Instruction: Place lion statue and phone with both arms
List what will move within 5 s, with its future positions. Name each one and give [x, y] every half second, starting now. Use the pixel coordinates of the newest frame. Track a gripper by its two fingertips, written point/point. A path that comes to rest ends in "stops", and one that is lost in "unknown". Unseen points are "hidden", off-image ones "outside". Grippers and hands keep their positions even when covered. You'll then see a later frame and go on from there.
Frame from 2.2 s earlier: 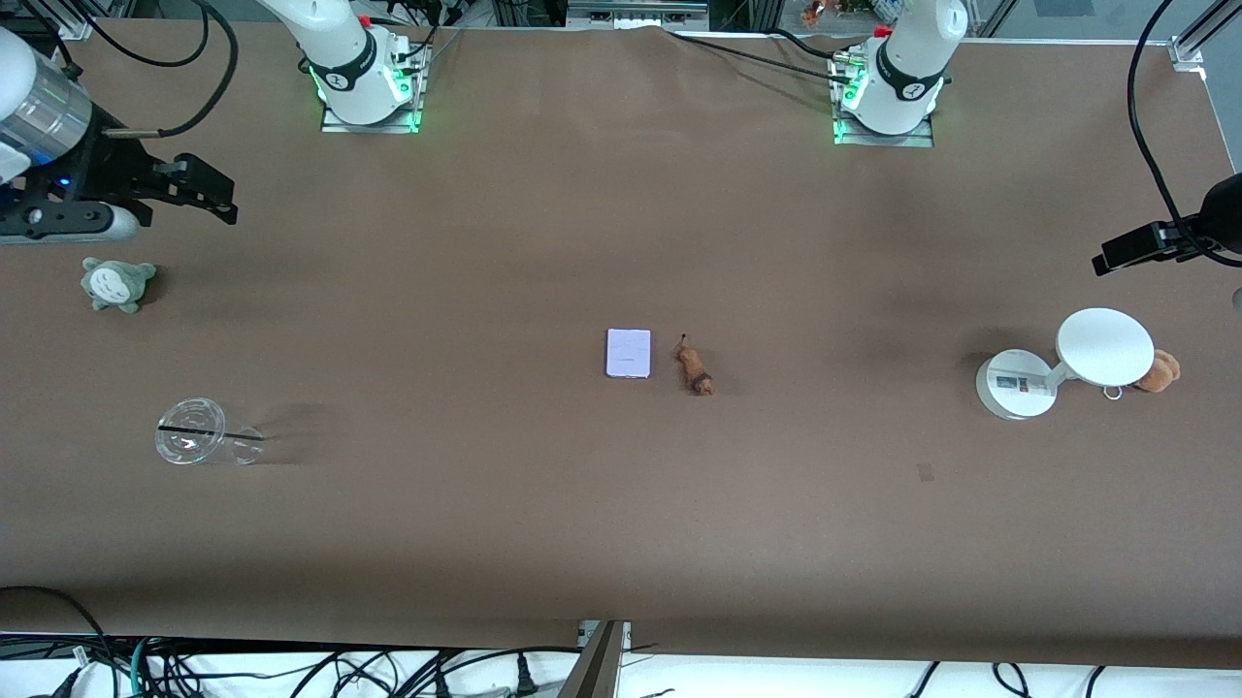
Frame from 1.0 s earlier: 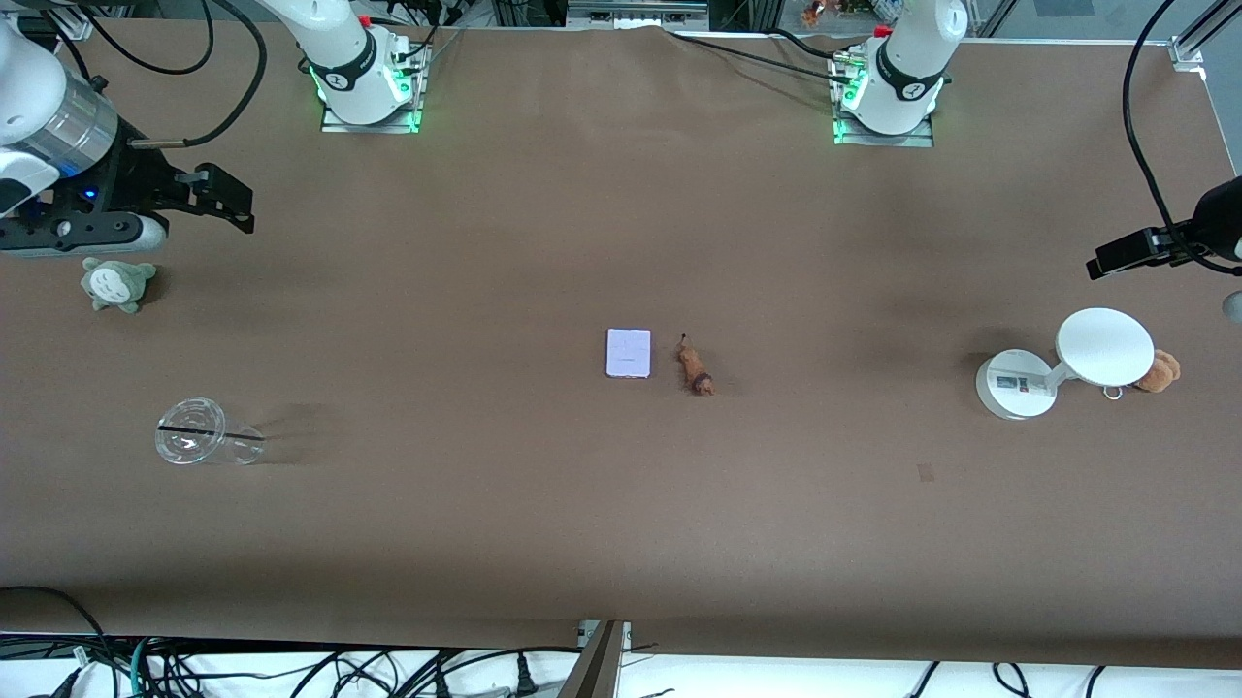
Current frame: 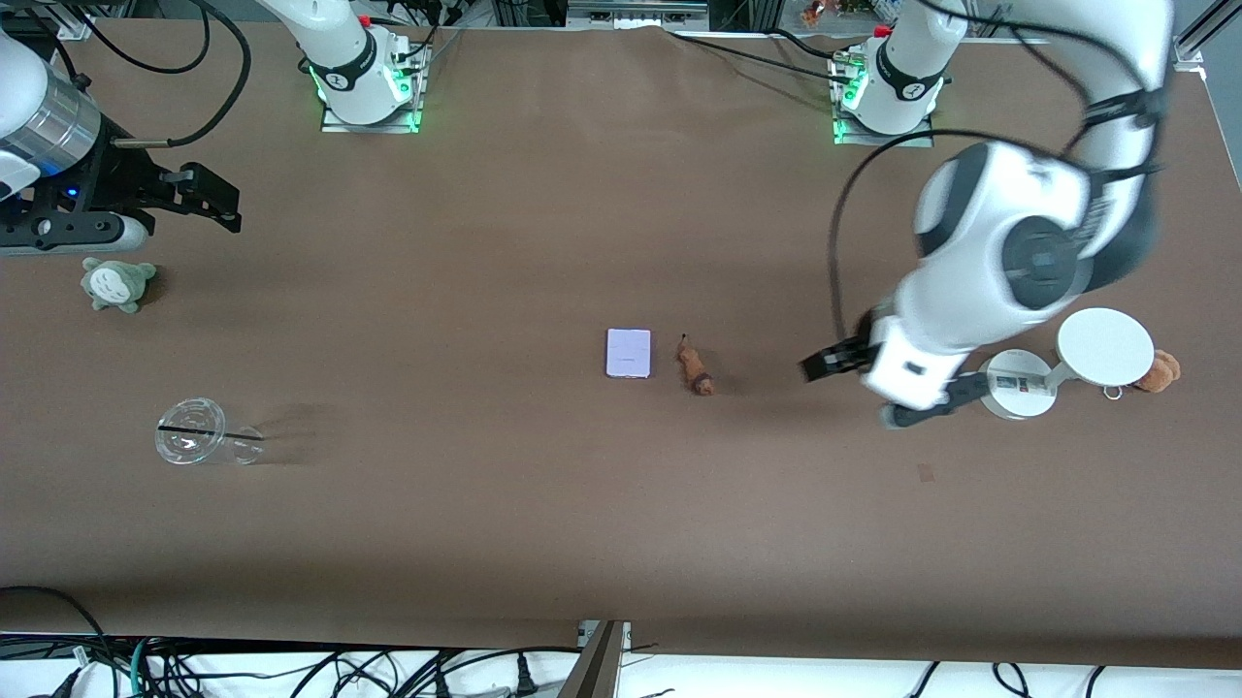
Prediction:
robot's left gripper: [813, 372]/[871, 351] [691, 384]/[743, 362] [678, 394]/[725, 374] [677, 389]/[723, 369] [680, 378]/[705, 367] [726, 391]/[736, 388] [843, 397]/[843, 397] [894, 400]/[894, 400] [913, 399]/[913, 399] stops
robot's right gripper: [156, 227]/[234, 225] [149, 228]/[228, 226] [147, 229]/[226, 228] [147, 229]/[226, 228] [147, 229]/[226, 228] [154, 236]/[232, 235] [258, 269]/[329, 262] [440, 302]/[501, 308] [555, 333]/[609, 337] [583, 352]/[633, 356] [600, 352]/[649, 356]

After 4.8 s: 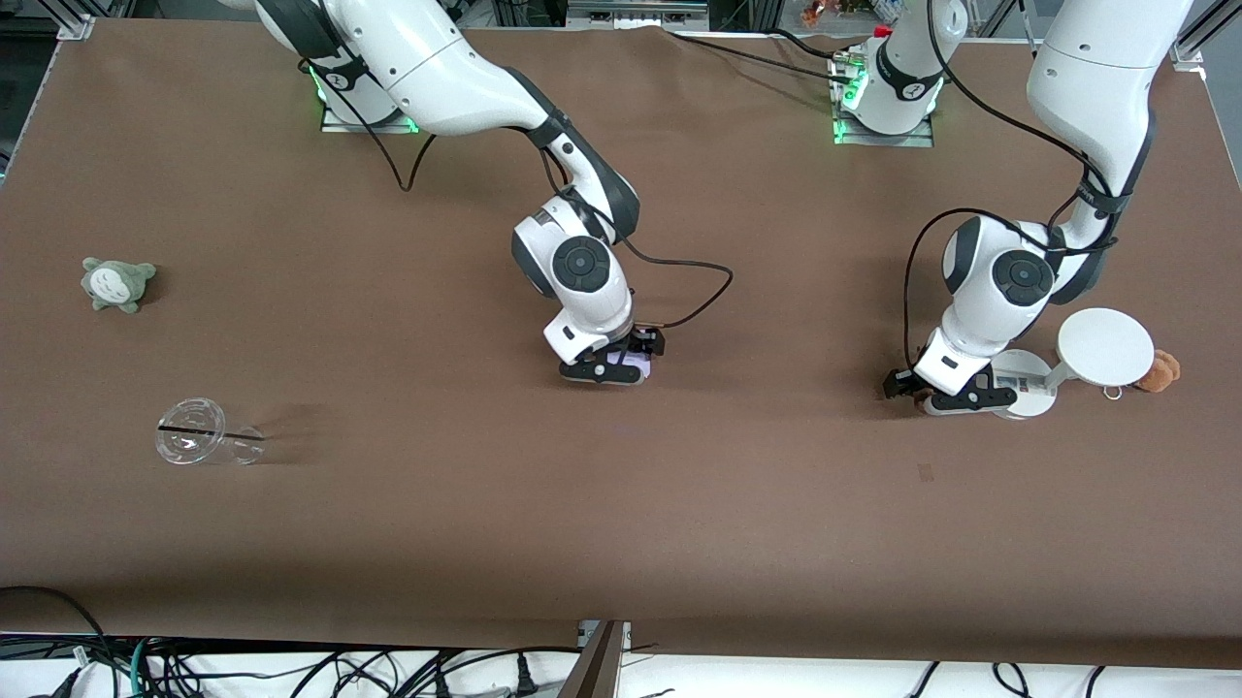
lavender folded phone: [629, 353] [629, 353] [629, 353] [569, 377] [495, 395] [397, 399] [357, 400] stops
robot's left gripper: [911, 398]/[911, 398] [916, 398]/[916, 398] [913, 399]/[913, 399] [912, 399]/[913, 399] [906, 399]/[920, 399] [900, 399]/[932, 397] [894, 398]/[942, 394] [908, 382]/[965, 379] [971, 338]/[1039, 328] [1042, 283]/[1120, 271] [1034, 286]/[1110, 276]
robot's right gripper: [596, 352]/[644, 356] [606, 351]/[654, 355] [609, 350]/[654, 354] [569, 363]/[612, 366] [462, 390]/[508, 383] [354, 392]/[399, 383] [333, 397]/[374, 393] [340, 395]/[381, 391] [322, 398]/[370, 392] [289, 390]/[339, 382] [194, 289]/[259, 279]

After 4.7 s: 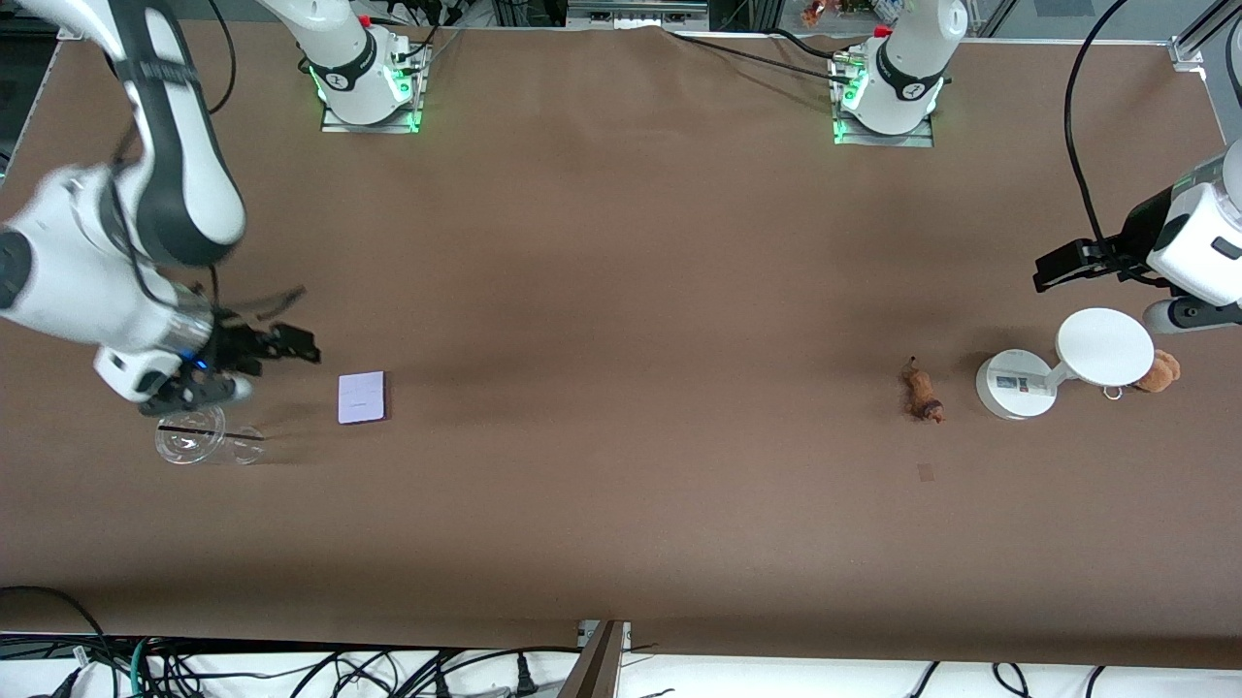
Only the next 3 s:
robot's right gripper: [261, 370]/[315, 359] [169, 245]/[239, 236] [130, 235]/[206, 227] [127, 255]/[203, 247] stops

